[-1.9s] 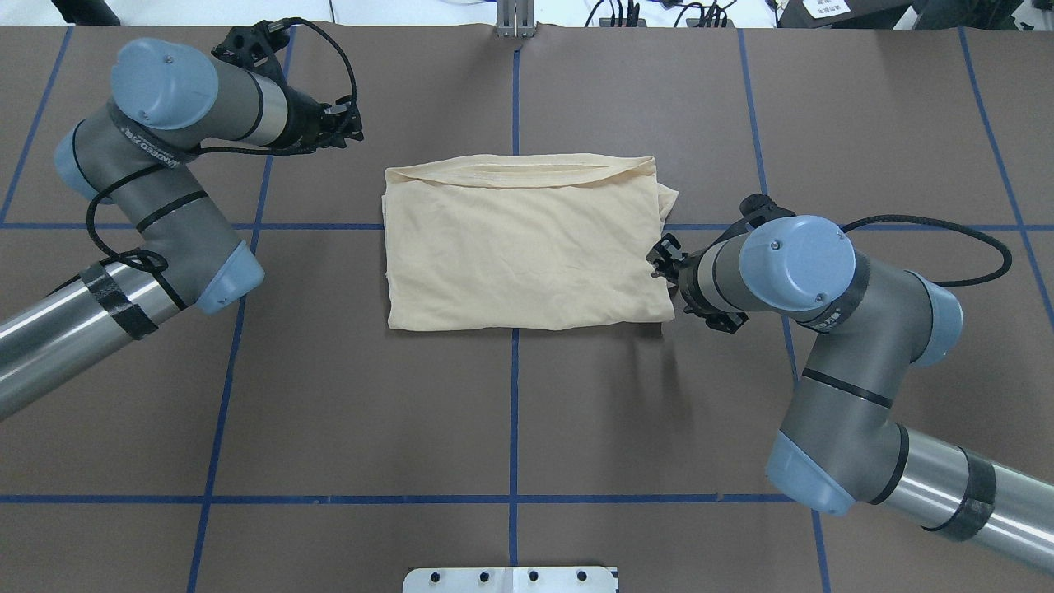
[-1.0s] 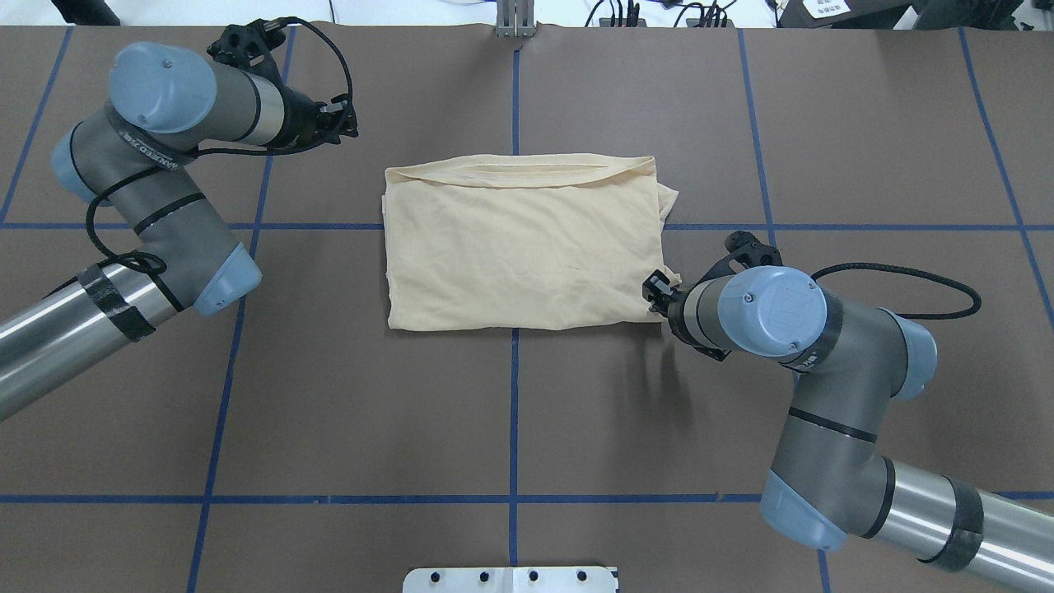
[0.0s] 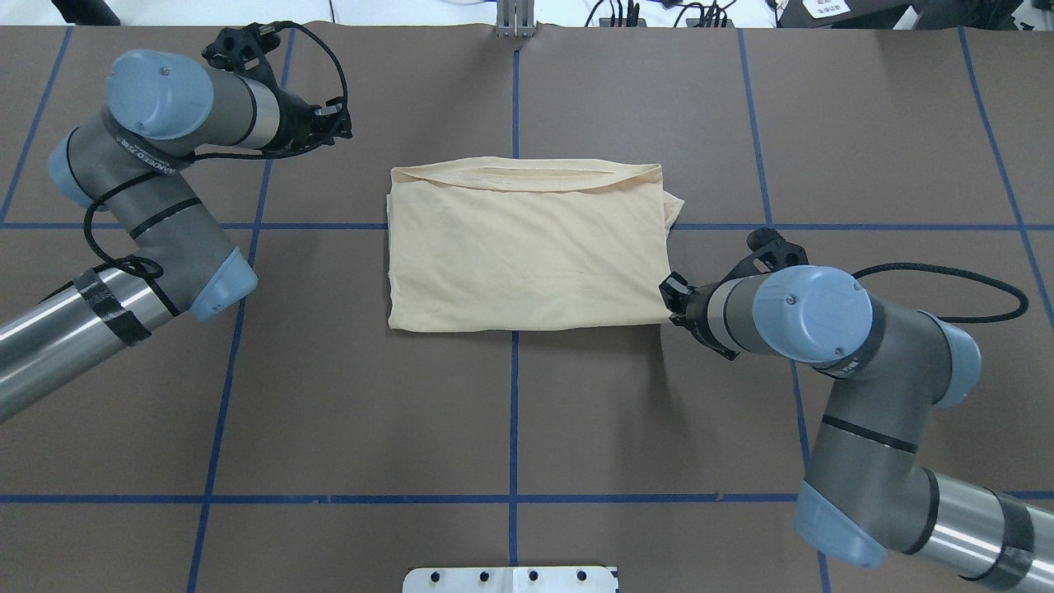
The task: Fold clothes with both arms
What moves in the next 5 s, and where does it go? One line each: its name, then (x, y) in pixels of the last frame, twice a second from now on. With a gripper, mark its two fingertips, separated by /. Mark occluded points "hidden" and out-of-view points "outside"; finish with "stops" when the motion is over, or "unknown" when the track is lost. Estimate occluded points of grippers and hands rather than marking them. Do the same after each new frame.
cream folded shirt: (529, 245) (579, 322) (611, 397) (611, 397) (611, 397) (611, 397) (611, 397) (611, 397) (567, 379) (538, 355) (513, 331)
robot's left gripper: (334, 138)/(350, 132) (340, 135)/(356, 128) (348, 150)/(364, 143) (351, 218)/(374, 207) (418, 359)/(444, 347) (432, 389)/(458, 378) (432, 386)/(457, 376) (444, 377)/(451, 374) (419, 307)/(420, 307) (410, 195)/(410, 195) (387, 149)/(409, 145)
robot's right gripper: (676, 318)/(676, 318) (685, 442)/(686, 443) outside (661, 515)/(716, 556) (657, 344)/(705, 393) (646, 298)/(692, 345) (648, 298)/(694, 345) (651, 301)/(696, 347) (653, 304)/(699, 349) (646, 307)/(691, 353) (595, 343)/(639, 390)

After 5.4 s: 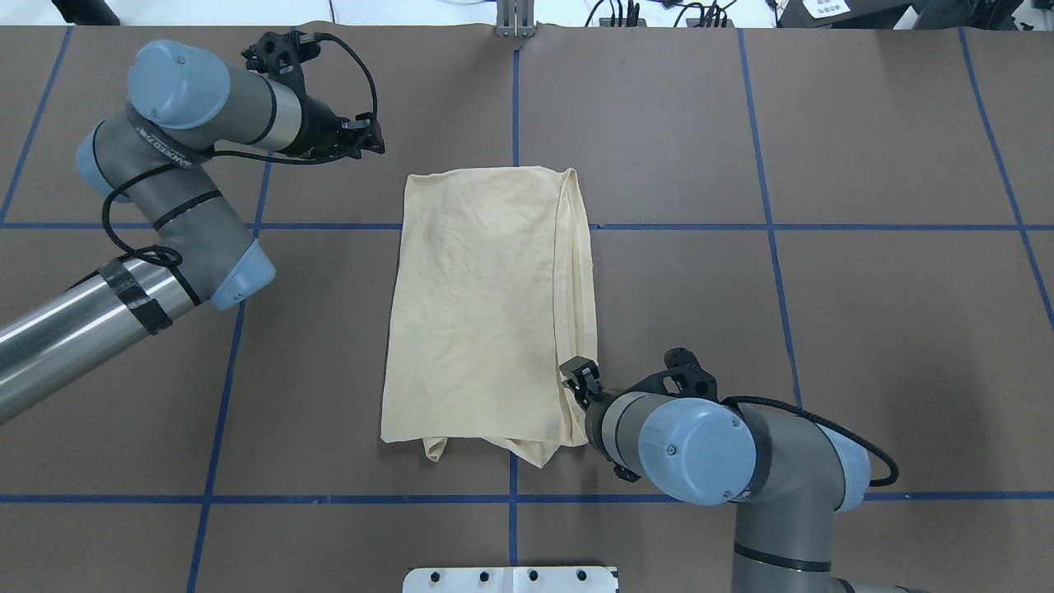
robot's left gripper: (362, 153)/(384, 148) (355, 155)/(377, 150) (356, 156)/(378, 150) (356, 156)/(379, 151) (358, 156)/(380, 150) (362, 159)/(385, 153) (368, 256)/(388, 244) (394, 389)/(426, 362) (393, 462)/(435, 421) (399, 467)/(433, 431) (402, 467)/(431, 438)
robot's right gripper: (569, 384)/(600, 441) (540, 385)/(561, 446) (538, 397)/(560, 457) (539, 407)/(560, 464) (548, 425)/(554, 442) (562, 431)/(563, 434) (576, 435)/(577, 438) stops

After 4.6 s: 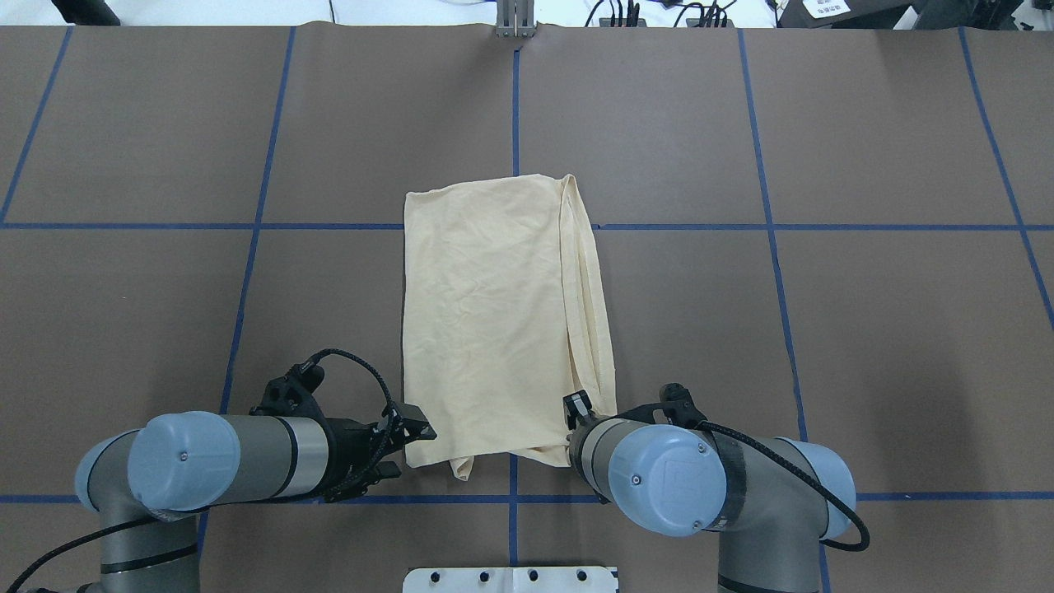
cream folded shirt: (501, 320) (501, 320) (501, 320) (501, 320) (501, 320) (500, 322) (499, 324) (505, 305) (503, 292) (498, 272) (503, 265)
robot's left gripper: (400, 467)/(433, 432) (403, 466)/(430, 438) (411, 470)/(427, 453) (409, 471)/(424, 455) (418, 465)/(419, 464) (420, 478)/(421, 477) (410, 466)/(411, 465) (404, 317)/(405, 317) (400, 242)/(401, 242) (401, 216)/(402, 214) (376, 186)/(390, 173)
robot's right gripper: (575, 438)/(576, 441) (575, 438)/(576, 441) (575, 437)/(576, 440) (574, 437)/(575, 440) (573, 437)/(574, 440) (582, 438)/(583, 440) (594, 423)/(595, 426) (587, 290)/(588, 293) (569, 234)/(570, 237) (561, 208)/(562, 210) (554, 135)/(575, 161)

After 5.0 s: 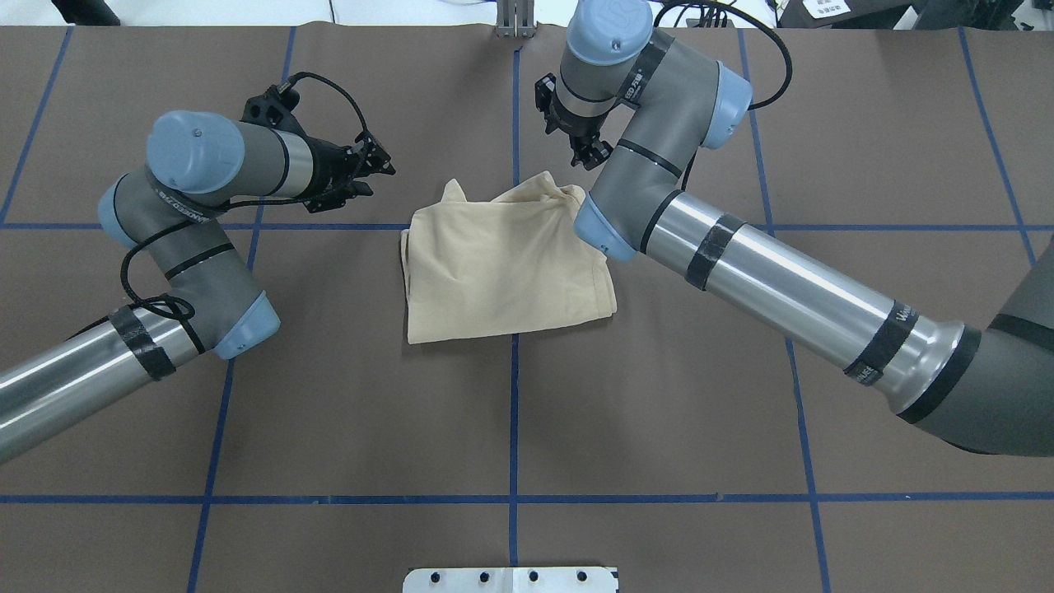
robot's left gripper: (374, 186)/(390, 170) (339, 158)/(362, 139) (192, 124)/(220, 120) outside/(12, 121) outside outside outside outside outside outside outside
robot's right gripper: (555, 132)/(576, 159) (624, 68)/(665, 109) (810, 58)/(865, 84) (1038, 85)/outside outside outside outside outside outside outside outside

